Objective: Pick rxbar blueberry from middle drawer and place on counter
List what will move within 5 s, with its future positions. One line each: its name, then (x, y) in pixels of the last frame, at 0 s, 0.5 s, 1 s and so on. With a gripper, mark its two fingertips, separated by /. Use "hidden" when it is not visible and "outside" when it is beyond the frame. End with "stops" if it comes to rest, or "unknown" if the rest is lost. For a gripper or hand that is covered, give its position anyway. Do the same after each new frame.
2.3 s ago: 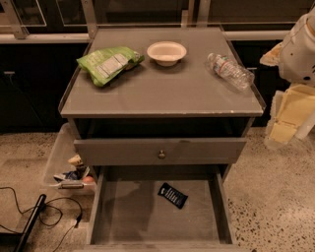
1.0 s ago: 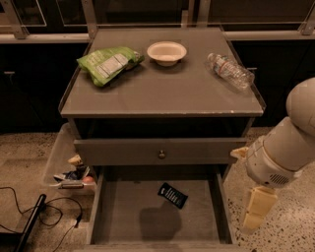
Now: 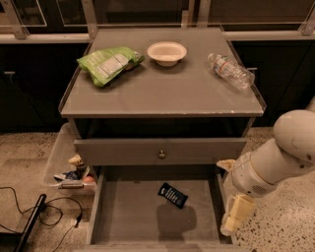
robot gripper with yellow fingers: (217, 163)/(224, 233) (214, 160)/(215, 222) (213, 160)/(210, 220) (208, 162)/(202, 218) (204, 163)/(197, 217) (199, 166)/(192, 218) (193, 170)/(188, 220) (190, 173)/(186, 221) (187, 174)/(182, 220) (184, 174)/(179, 219) (184, 175)/(176, 218)

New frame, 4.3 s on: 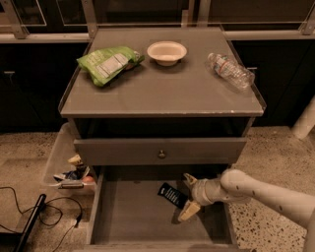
dark blue rxbar snack bar: (173, 195) (173, 195) (173, 195) (173, 195) (173, 195) (173, 195) (173, 194) (174, 194) (177, 195) (182, 199) (188, 195)
robot gripper with yellow fingers: (185, 174)/(180, 220) (184, 175)/(177, 218) (183, 176)/(173, 218) (183, 177)/(171, 217) (179, 181)/(169, 211) (174, 185)/(168, 204) (174, 186)/(169, 202) (175, 186)/(171, 201) (178, 188)/(175, 203) (182, 191)/(179, 208) (187, 186)/(185, 206)

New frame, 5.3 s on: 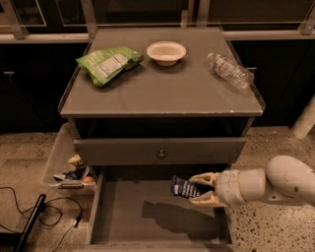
dark blue rxbar snack bar: (191, 189) (192, 169) (187, 159) (182, 137) (183, 98) (185, 71) (188, 64) (186, 60) (187, 57) (190, 58) (189, 70)
robot gripper with yellow fingers: (190, 179)/(189, 200) (190, 158)/(190, 180) (184, 148)/(185, 172) (178, 124)/(180, 150) (179, 85)/(181, 111) (181, 56)/(183, 83) (183, 49)/(186, 77) (181, 46)/(182, 72) (185, 45)/(184, 67) (189, 47)/(187, 66) (189, 60)/(187, 77)

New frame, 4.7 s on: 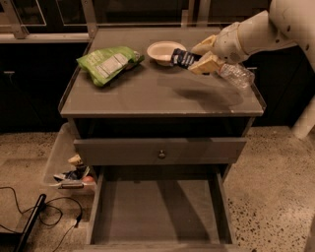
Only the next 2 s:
dark blue rxbar snack bar: (191, 62) (189, 74) (187, 81) (186, 84) (186, 87)
robot gripper with yellow fingers: (191, 51)/(188, 69) (188, 64)/(187, 81) (186, 71)/(185, 87) (185, 74)/(185, 90) (185, 76)/(185, 92)

